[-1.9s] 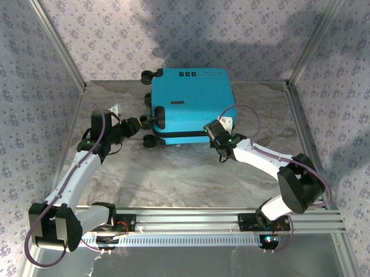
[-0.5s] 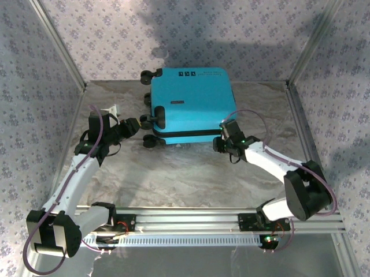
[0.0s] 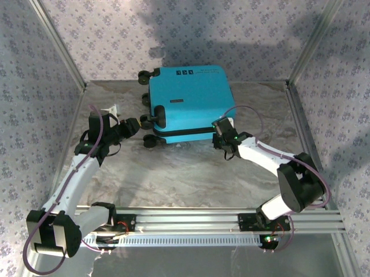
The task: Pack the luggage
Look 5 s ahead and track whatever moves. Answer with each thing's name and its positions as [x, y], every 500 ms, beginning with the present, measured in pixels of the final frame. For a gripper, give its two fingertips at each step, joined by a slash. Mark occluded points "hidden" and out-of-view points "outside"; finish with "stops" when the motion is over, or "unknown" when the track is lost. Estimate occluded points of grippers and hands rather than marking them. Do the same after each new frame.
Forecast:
turquoise hard-shell suitcase: [188, 105] [188, 104] [187, 104] [187, 104] [187, 104] [183, 106] [185, 106] [187, 106] [185, 107] [182, 110] [180, 112]
robot's left gripper: [133, 126]/[139, 123] [133, 126]/[139, 123] [134, 126]/[139, 123] [135, 128]/[144, 124] [139, 130]/[149, 125] [134, 124]/[145, 117] [133, 119]/[133, 119] [128, 106]/[131, 104] [195, 104]/[209, 111] [211, 112]/[223, 123] [208, 117]/[219, 127]
robot's right gripper: [218, 139]/[224, 140] [220, 136]/[224, 137] [219, 134]/[224, 134] [223, 132]/[224, 132] [220, 134]/[220, 134] [210, 144]/[210, 144] [220, 144]/[220, 144] [223, 144]/[223, 144] [216, 149]/[216, 149] [205, 158]/[205, 158] [205, 160]/[206, 160]

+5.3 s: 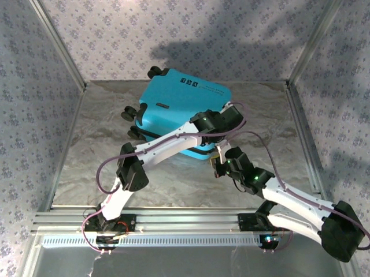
turquoise hard-shell suitcase: [180, 112] [178, 112] [178, 112] [172, 111] [168, 111] [166, 110] [168, 110] [177, 110] stops
robot's left gripper: [207, 117]/[217, 127] [205, 119]/[215, 127] [204, 119]/[214, 127] [196, 120]/[206, 128] [189, 123]/[199, 130] [139, 127]/[155, 130] [130, 134]/[142, 132] [135, 123]/[146, 121] [134, 122]/[148, 121] [157, 114]/[173, 117] [175, 116]/[189, 122]
robot's right gripper: [213, 158]/[213, 158] [220, 153]/[220, 153] [226, 142]/[226, 142] [243, 126]/[243, 126] [227, 122]/[235, 123] [218, 83]/[230, 84] [202, 85]/[211, 86] [211, 101]/[220, 101] [223, 104]/[239, 104] [210, 155]/[223, 149] [202, 157]/[210, 153]

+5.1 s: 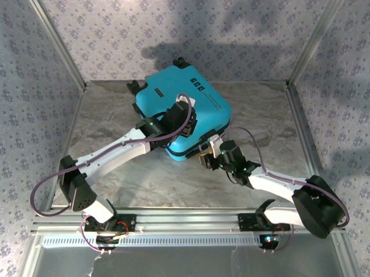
turquoise hard-shell suitcase: [180, 110] [180, 110] [180, 110] [179, 110] [179, 109] [172, 113] [165, 117] stops
robot's left gripper: [176, 115]/[191, 121] [179, 116]/[193, 122] [180, 116]/[194, 122] [178, 118]/[192, 122] [178, 117]/[192, 121] [164, 119]/[177, 122] [146, 126]/[161, 130] [172, 114]/[187, 120] [196, 106]/[209, 114] [195, 109]/[206, 116] [192, 110]/[203, 116]
robot's right gripper: [201, 156]/[209, 151] [197, 151]/[204, 147] [197, 149]/[199, 148] [203, 144]/[203, 144] [218, 134]/[218, 134] [205, 143]/[205, 143] [188, 155]/[188, 155] [188, 154]/[188, 154] [187, 155]/[187, 154] [191, 153]/[191, 153] [203, 148]/[203, 148]

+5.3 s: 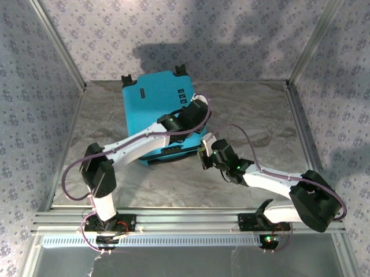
turquoise hard-shell suitcase: [164, 117] [148, 123] [143, 122] [142, 122] [142, 121] [142, 121] [142, 121] [143, 121] [166, 113] [188, 104] [193, 103]
robot's left gripper: [188, 113]/[200, 118] [159, 131]/[172, 135] [155, 127]/[168, 130] [153, 127]/[165, 129] [150, 127]/[163, 129] [118, 128]/[138, 129] [92, 130]/[112, 122] [104, 132]/[120, 125] [140, 117]/[155, 115] [157, 103]/[175, 103] [122, 100]/[145, 100]
robot's right gripper: [201, 151]/[201, 151] [173, 169]/[173, 169] [178, 163]/[179, 163] [187, 154]/[187, 154] [185, 145]/[185, 145] [191, 138]/[203, 132] [181, 121]/[195, 117] [167, 125]/[179, 122] [197, 110]/[209, 111] [223, 91]/[235, 96] [258, 112]/[280, 118]

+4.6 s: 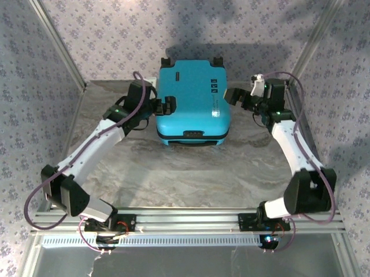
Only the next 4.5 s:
robot's left gripper: [151, 102]/[172, 101] [112, 105]/[136, 103] [94, 133]/[115, 128] [102, 136]/[121, 133] [106, 135]/[126, 133] stops
robot's right gripper: [225, 93]/[240, 98] [259, 116]/[281, 121] [262, 118]/[284, 124] [266, 119]/[288, 127] [263, 123]/[282, 131] [256, 128]/[276, 133] [253, 128]/[272, 131] [246, 133]/[265, 134] stops

